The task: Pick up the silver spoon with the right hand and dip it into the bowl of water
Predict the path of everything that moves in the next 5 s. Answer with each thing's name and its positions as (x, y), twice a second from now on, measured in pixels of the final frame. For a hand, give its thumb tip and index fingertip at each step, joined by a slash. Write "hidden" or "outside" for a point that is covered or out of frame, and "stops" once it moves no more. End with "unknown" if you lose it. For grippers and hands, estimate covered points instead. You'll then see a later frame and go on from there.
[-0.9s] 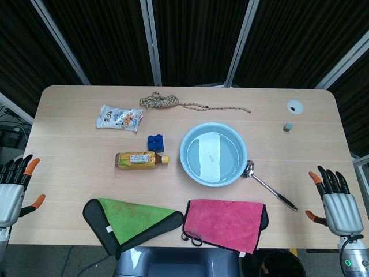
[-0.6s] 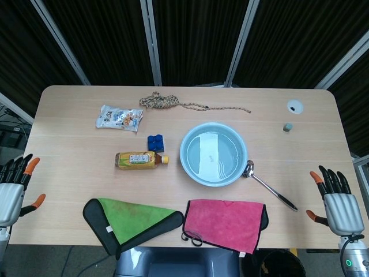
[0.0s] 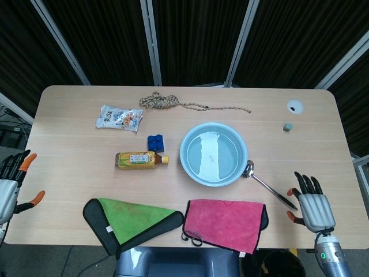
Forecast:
right hand: (288, 212)/(289, 194) (264, 208)/(264, 194) (263, 199)/(262, 185) (267, 193)/(266, 180) (268, 193)/(268, 179) (270, 193)/(271, 179) (271, 194)/(272, 181) (272, 195)/(273, 182) (272, 193)/(273, 188) (273, 193)/(274, 189) (277, 194)/(277, 190)

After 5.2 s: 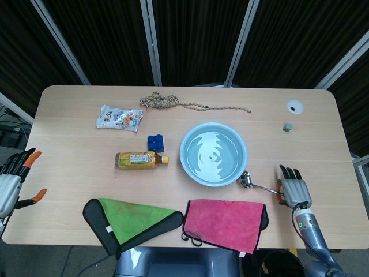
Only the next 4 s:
silver spoon: (268, 189) (274, 185) (286, 177) (295, 171) (275, 175) (247, 180) (231, 177) (223, 173) (218, 171)
left hand: (46, 190)/(40, 153) (48, 192)/(44, 155) (52, 194)/(50, 157) (53, 193)/(50, 156) (53, 194)/(50, 156) (46, 193)/(41, 155) (39, 189)/(31, 151) (39, 187)/(30, 149) (37, 187)/(28, 149)
right hand: (278, 194)/(278, 190) (287, 189)/(287, 185) (299, 183)/(299, 179) (308, 176)/(309, 172) (289, 179)/(289, 175) (260, 182)/(260, 177) (243, 179)/(243, 174) (235, 175)/(234, 171) (229, 175)/(229, 171)

